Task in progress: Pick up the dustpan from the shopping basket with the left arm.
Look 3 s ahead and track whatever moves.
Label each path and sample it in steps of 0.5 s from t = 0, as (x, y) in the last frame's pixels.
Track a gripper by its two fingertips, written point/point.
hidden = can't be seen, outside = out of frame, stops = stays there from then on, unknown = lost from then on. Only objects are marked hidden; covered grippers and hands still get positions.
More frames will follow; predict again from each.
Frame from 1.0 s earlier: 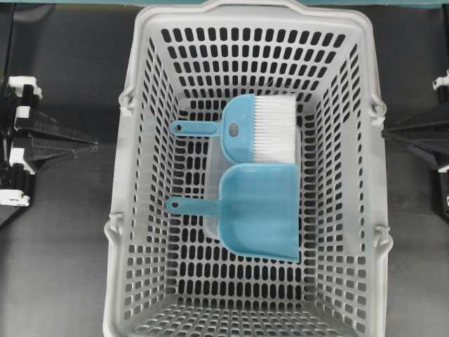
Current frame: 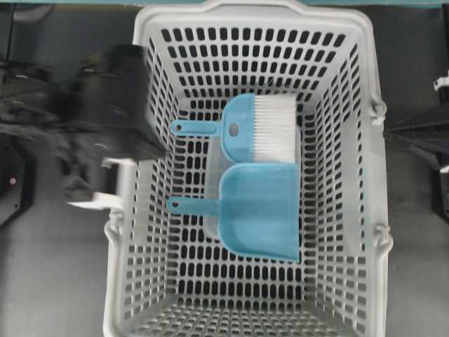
blue plastic dustpan: (249, 210) (249, 210) (249, 210) (253, 203) (257, 196) (256, 180) (251, 159)
robot's left gripper: (180, 151)/(179, 157) (222, 160)/(215, 215) (227, 175)/(220, 226) (216, 185)/(210, 225) (220, 189)/(217, 210) (212, 151)/(210, 178) (205, 142)/(202, 169)

